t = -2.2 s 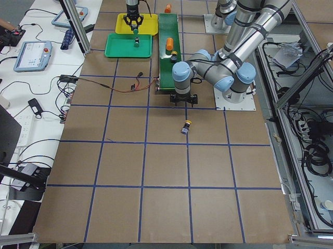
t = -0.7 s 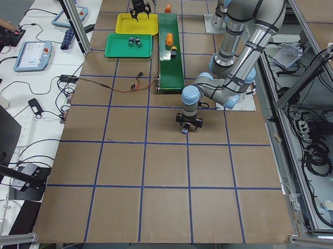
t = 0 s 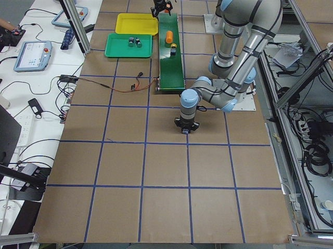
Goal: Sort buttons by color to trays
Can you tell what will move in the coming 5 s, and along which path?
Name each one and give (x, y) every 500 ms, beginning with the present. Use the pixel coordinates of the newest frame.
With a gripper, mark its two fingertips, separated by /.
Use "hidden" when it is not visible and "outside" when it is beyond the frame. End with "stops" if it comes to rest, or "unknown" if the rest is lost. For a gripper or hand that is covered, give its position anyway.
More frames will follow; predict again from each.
yellow button with black body: (173, 49) (173, 47) (173, 46) hidden hidden hidden hidden (172, 37) (172, 37) (172, 35) (172, 33)
yellow button with blue base: (186, 127) (181, 117) (176, 105) (172, 77) (171, 69) (171, 64) (171, 62) (171, 60) (170, 58) (170, 56) (170, 54)
orange cylinder: (169, 37) (169, 35) (169, 34) hidden hidden hidden hidden (169, 27) (169, 26) (169, 25) (169, 23)
robot's left gripper: (183, 130)/(189, 132) (182, 128)/(188, 129) (173, 106)/(179, 106) (170, 78)/(177, 77) (171, 65)/(176, 64) (167, 64)/(177, 63) (162, 58)/(175, 57) (155, 43)/(169, 38) (157, 36)/(169, 30) (159, 35)/(168, 27) (161, 35)/(164, 25)
robot's right gripper: (159, 22)/(170, 18) (163, 25)/(174, 22) (164, 26)/(175, 23) (166, 28)/(177, 25) (165, 28)/(176, 26) (164, 28)/(175, 26) (163, 28)/(174, 26) (164, 29)/(175, 26) (165, 29)/(175, 26) (165, 29)/(176, 27) (167, 30)/(178, 28)

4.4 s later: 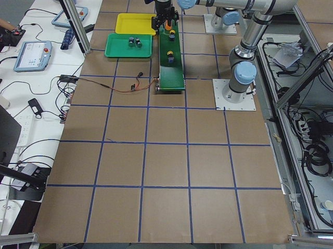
yellow button with black body: (172, 35) (172, 34) (172, 32) (172, 31) (171, 29) (171, 27) (168, 24) (152, 20) (146, 22) (141, 26) (141, 26)
yellow button with blue base: (170, 57) (170, 55) (170, 53) (170, 51) (170, 49) (170, 48) (170, 46) (170, 44) (169, 42) (169, 41) (169, 39)
orange cylinder: (169, 25) (169, 24) (169, 22) hidden hidden hidden (169, 17) (169, 14) hidden hidden hidden
robot's left gripper: (158, 35)/(169, 27) (160, 35)/(165, 25) (161, 36)/(162, 26) (162, 36)/(163, 26) (161, 37)/(161, 27) (162, 36)/(162, 26) (159, 37)/(159, 27) (157, 38)/(157, 28) (162, 37)/(162, 26) (164, 37)/(164, 27) (166, 40)/(166, 30)
robot's right gripper: (165, 29)/(175, 27) (167, 30)/(177, 28) (167, 30)/(178, 28) (167, 30)/(178, 28) (167, 31)/(178, 28) (168, 31)/(176, 29) (167, 29)/(171, 28) (152, 23)/(157, 23) (140, 21)/(146, 20) (146, 17)/(157, 13) (160, 19)/(171, 15)

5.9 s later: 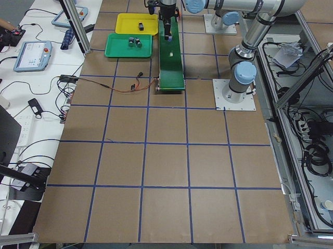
yellow button with blue base: (169, 36) (169, 35) (169, 33) (169, 32) (169, 30) (166, 27) (162, 25) (158, 22) (156, 22) (154, 23) (153, 24)
robot's right gripper: (165, 26)/(176, 24) (165, 28)/(176, 26) (165, 28)/(176, 26) (166, 28)/(177, 26) (166, 29)/(177, 27) (166, 30)/(176, 28) (168, 30)/(172, 29) (156, 25)/(160, 24) (143, 22)/(147, 22) (140, 19)/(150, 17) (142, 16)/(152, 13)

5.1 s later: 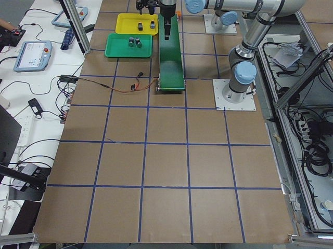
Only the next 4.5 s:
robot's right gripper: (144, 15)/(154, 12) (148, 6)/(156, 1) outside outside stops

